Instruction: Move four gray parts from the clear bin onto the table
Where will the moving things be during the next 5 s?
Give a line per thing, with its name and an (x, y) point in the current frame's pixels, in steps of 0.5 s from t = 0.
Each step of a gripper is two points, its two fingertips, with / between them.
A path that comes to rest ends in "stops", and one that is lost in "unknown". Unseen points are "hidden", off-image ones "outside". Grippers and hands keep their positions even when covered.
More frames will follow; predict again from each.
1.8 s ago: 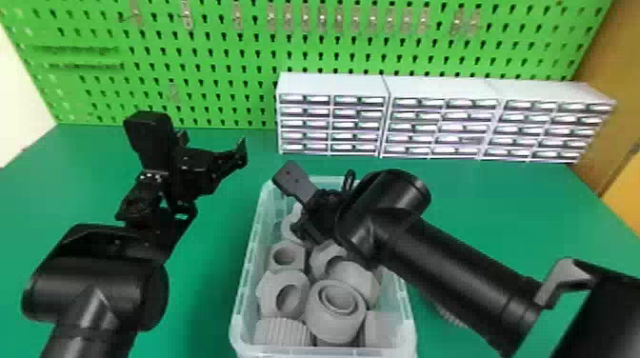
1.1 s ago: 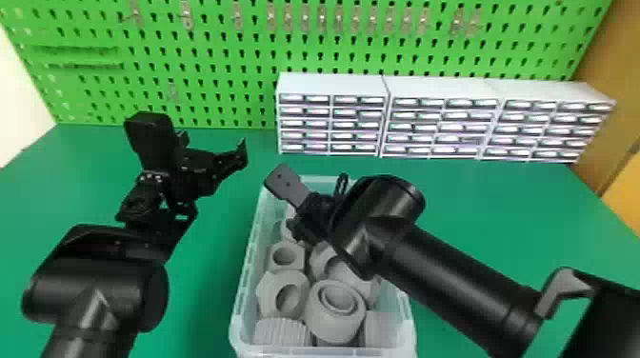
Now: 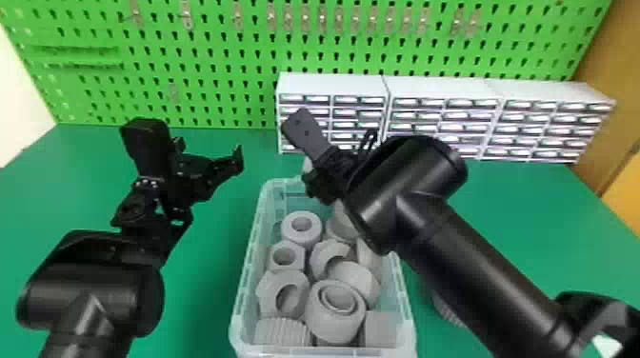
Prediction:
gray hex nut: (323, 173) (387, 174) (455, 192) (508, 229) (529, 268) (524, 285) (520, 287) (522, 290) (520, 295) stops
robot's right gripper: (308, 172)/(314, 167) (368, 165)/(375, 161) (434, 183)/(442, 180) (491, 225)/(501, 224) (522, 265)/(532, 265) (502, 278)/(511, 278) (500, 277)/(509, 277) (499, 281)/(508, 281) (498, 285)/(510, 285) (491, 285)/(520, 287) (491, 281)/(524, 281)

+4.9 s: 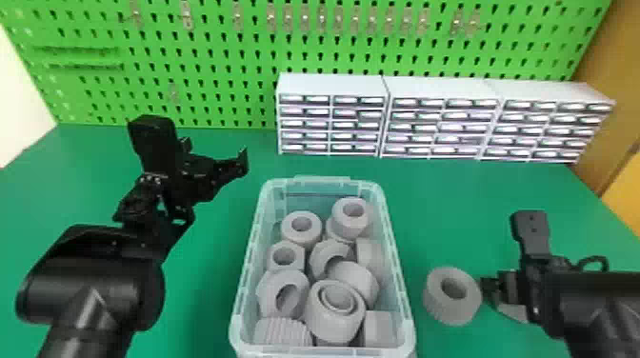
robot's right gripper: (490, 281)/(524, 282) (485, 248)/(520, 247) (442, 204)/(475, 196) (392, 184)/(422, 172) (378, 195)/(409, 184) (387, 213)/(419, 205) (387, 217)/(418, 209) (383, 216)/(414, 208) (356, 214)/(386, 204) (341, 215)/(370, 205) (338, 211)/(365, 201)

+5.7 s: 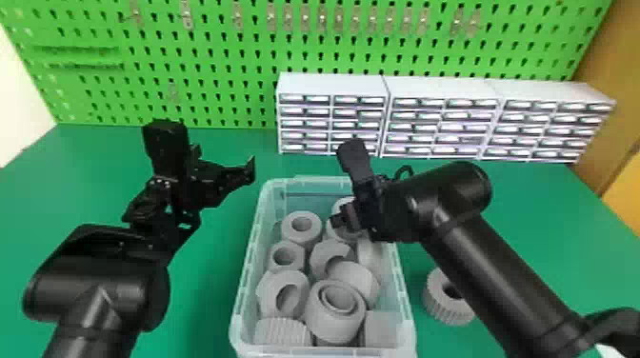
small gray round nut: (350, 217) (350, 217) (350, 217) (350, 217) (350, 217) (350, 217) (350, 217) (349, 216) (344, 209) (337, 195) (355, 172)
robot's right gripper: (337, 217)/(362, 208) (335, 218)/(360, 209) (335, 221)/(359, 211) (331, 216)/(355, 205) (325, 211)/(349, 199) (325, 218)/(348, 206) (328, 224)/(350, 212) (329, 224)/(348, 213) (327, 214)/(336, 209) (321, 202)/(330, 196) (337, 172)/(347, 166)

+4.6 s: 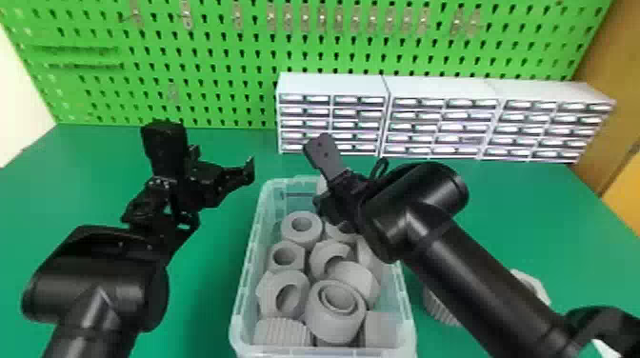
small gray round nut: (336, 192) (365, 173) (416, 178) (452, 204) (472, 238) (468, 248) (464, 250) (457, 253) stops
robot's right gripper: (319, 195)/(329, 189) (345, 167)/(356, 162) (399, 172)/(411, 168) (433, 203)/(444, 202) (455, 235)/(467, 236) (445, 242)/(455, 243) (443, 244)/(454, 245) (438, 244)/(461, 246) (440, 236)/(466, 237) (434, 182)/(464, 179) (374, 168)/(403, 160)

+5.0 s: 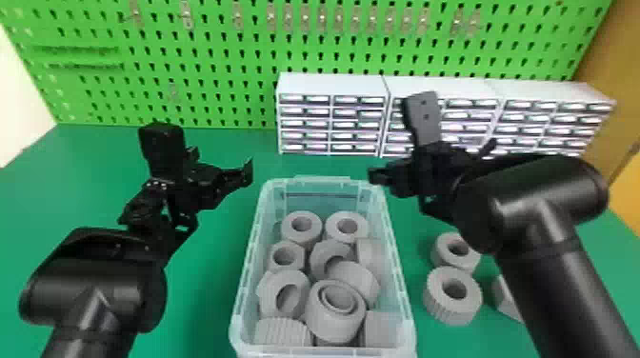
robot's left gripper: (205, 151)/(254, 161) (201, 151)/(250, 161) (184, 145)/(235, 154) (172, 133)/(223, 138) (164, 131)/(216, 134) (162, 130)/(213, 132) (148, 128)/(201, 130) (132, 130)/(187, 132) (127, 127)/(183, 128) (131, 129)/(186, 130) (141, 128)/(195, 130)
robot's right gripper: (374, 168)/(403, 160) (342, 205)/(370, 192) (321, 216)/(347, 199) (305, 218)/(330, 198) (305, 226)/(329, 204) (311, 219)/(335, 198) (301, 227)/(326, 206) (318, 252)/(342, 229) (330, 250)/(354, 228) (336, 269)/(359, 244) (335, 272)/(357, 247)

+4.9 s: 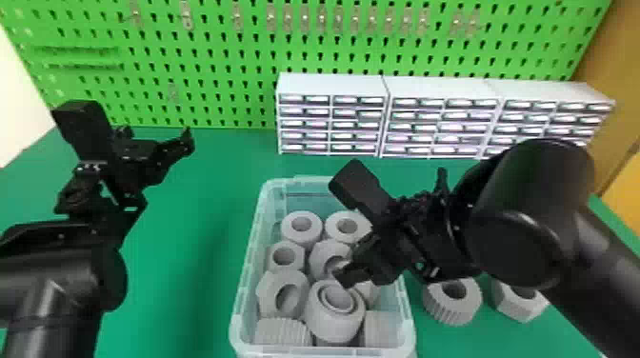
robot's left gripper: (138, 128)/(192, 129) (146, 128)/(200, 130) (148, 130)/(202, 132) (150, 130)/(203, 132) (153, 130)/(205, 132) stops
robot's right gripper: (336, 272)/(358, 246) (333, 276)/(354, 249) (333, 277)/(354, 251) (332, 274)/(353, 248) (313, 264)/(335, 239) (307, 276)/(328, 251) (301, 275)/(319, 249) (297, 282)/(314, 256) (297, 285)/(313, 260) (296, 282)/(313, 257) (292, 279)/(309, 255)

